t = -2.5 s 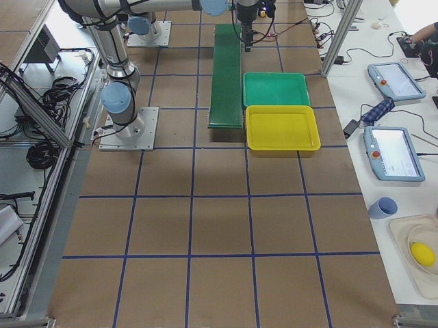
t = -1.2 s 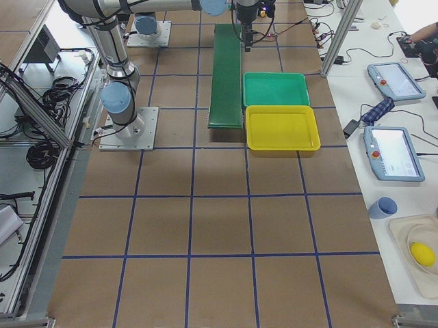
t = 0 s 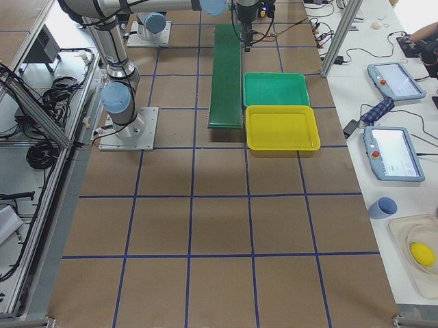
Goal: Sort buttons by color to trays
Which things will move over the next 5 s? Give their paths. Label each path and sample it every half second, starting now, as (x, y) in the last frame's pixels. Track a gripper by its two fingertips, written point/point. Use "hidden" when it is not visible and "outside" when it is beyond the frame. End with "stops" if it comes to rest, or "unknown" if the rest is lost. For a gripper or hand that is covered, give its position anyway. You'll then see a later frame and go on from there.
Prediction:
robot's left gripper: outside/(242, 2) (249, 3)/(239, 6) (249, 7)/(241, 10) (247, 5)/(241, 6) (247, 5)/(241, 6) (236, 21)/(229, 22) (229, 26)/(221, 27) (228, 33)/(220, 35) (230, 30)/(217, 33) (236, 10)/(225, 12) (240, 6)/(232, 9)

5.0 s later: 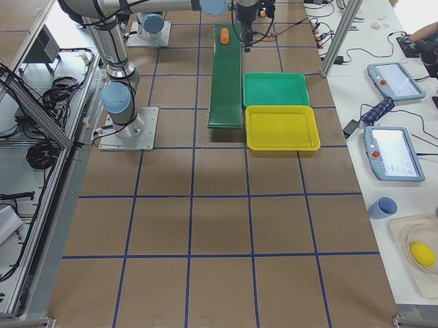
orange cylinder: (224, 36) (226, 38) (227, 40) (227, 42) (227, 44) (227, 46) (227, 48) (227, 49) (227, 52) (227, 54) (227, 56)
green push button: hidden hidden hidden hidden hidden hidden hidden hidden (229, 22) (230, 25) (232, 30)
robot's left gripper: (240, 6)/(231, 9) (240, 9)/(234, 13) (240, 9)/(234, 14) (241, 10)/(236, 16) (244, 8)/(239, 14) (243, 11)/(238, 16) (238, 14)/(235, 16) (231, 10)/(230, 12) (222, 18)/(222, 21) (221, 27)/(221, 30) (226, 28)/(227, 32)

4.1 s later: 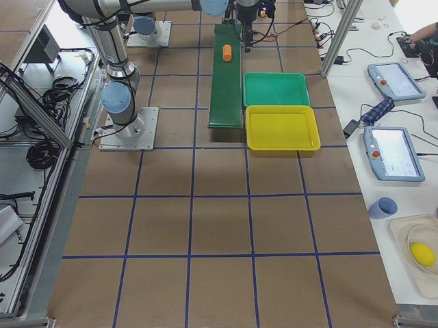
orange cylinder: (227, 53) (227, 55) (227, 57) (227, 59) (227, 61) (227, 63) (227, 65) (227, 67) (227, 69) (227, 72) (227, 74)
green push button: (229, 22) (231, 27) (233, 32) (233, 34) (233, 36) (233, 38) (233, 40) (233, 41) (233, 43) (233, 45) (233, 47)
robot's left gripper: (220, 21)/(221, 24) (223, 28)/(223, 31) (226, 26)/(227, 31) (238, 6)/(238, 12) outside/(251, 4) (261, 3)/(257, 9) (259, 4)/(256, 10) (257, 4)/(253, 10) (255, 9)/(253, 12) (251, 4)/(249, 5) (238, 7)/(237, 9)

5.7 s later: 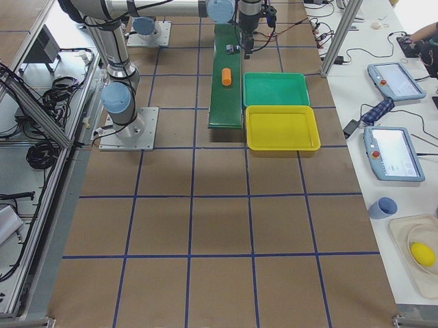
orange cylinder: (227, 77) (227, 79) (227, 81) (226, 84) (226, 86) (226, 89) (226, 91) (226, 94) (226, 96) (226, 98) (226, 101)
green push button: (233, 49) hidden hidden hidden hidden hidden hidden hidden hidden hidden (233, 71)
robot's left gripper: (222, 25)/(223, 28) (224, 31)/(224, 35) (235, 17)/(235, 24) (255, 4)/(251, 11) (259, 4)/(254, 11) (255, 9)/(250, 15) (251, 13)/(246, 18) (248, 14)/(246, 16) (240, 20)/(239, 22) (226, 27)/(226, 30) (225, 33)/(226, 36)
robot's right gripper: (242, 48)/(246, 62) (234, 59)/(237, 73) (228, 67)/(233, 81) (223, 76)/(229, 90) (222, 78)/(227, 91) stops

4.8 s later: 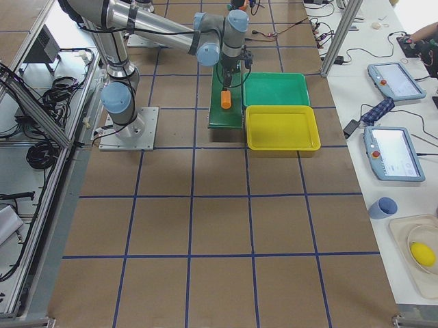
orange cylinder: (226, 100) (226, 103) (226, 106) (226, 109) (225, 111) (225, 115) (225, 121) (225, 127) (228, 133) (232, 138) (237, 143)
green push button: (233, 70) (233, 73) (233, 75) (233, 77) (233, 79) (233, 81) (234, 84) (234, 87) (234, 90) (234, 92) (234, 94)
green push button: hidden hidden hidden hidden hidden (232, 6) (233, 5) (233, 3) (234, 6) (235, 13) (236, 18)
robot's left gripper: (225, 33)/(226, 36) (230, 19)/(230, 26) (230, 1)/(227, 6) outside/(224, 1) outside/(221, 4) (222, 1)/(222, 7) (223, 5)/(226, 11) (224, 9)/(226, 12) (224, 3)/(225, 6) (229, 3)/(230, 6) (229, 22)/(229, 25)
robot's right gripper: (224, 78)/(226, 92) (224, 78)/(227, 92) (224, 78)/(227, 92) (225, 80)/(227, 93) (224, 83)/(226, 96) (224, 83)/(226, 96) (224, 83)/(226, 96) (225, 83)/(227, 96) (227, 83)/(229, 96) (228, 85)/(229, 98) (226, 89)/(227, 101)

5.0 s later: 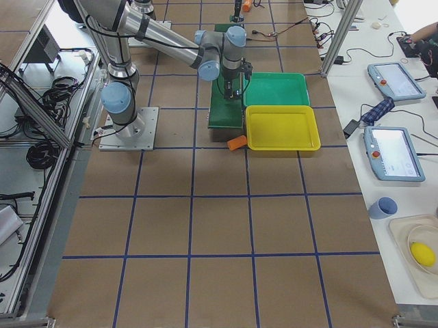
green push button: (233, 94) (242, 92) (250, 90) (260, 92) (268, 93) (268, 92) (268, 92) (268, 92) (268, 92) hidden hidden
yellow push button: hidden hidden hidden hidden (230, 80) (230, 83) (229, 85) (229, 87) (234, 93) (252, 106) (268, 118)
green push button: (236, 18) hidden hidden hidden hidden hidden hidden hidden hidden hidden (230, 52)
robot's left gripper: (230, 21)/(230, 24) (226, 34)/(226, 38) (230, 21)/(229, 29) outside/(235, 5) outside outside/(240, 4) outside/(242, 6) outside/(247, 5) (237, 2)/(245, 7) (235, 5)/(242, 9) (237, 5)/(242, 8)
robot's right gripper: (226, 89)/(227, 101) (227, 93)/(228, 99) (248, 88)/(249, 94) (264, 85)/(266, 91) (262, 81)/(266, 93) (251, 81)/(254, 93) (238, 78)/(239, 91) (232, 83)/(231, 94) (233, 87)/(233, 93) (256, 95)/(257, 101) (268, 114)/(271, 121)

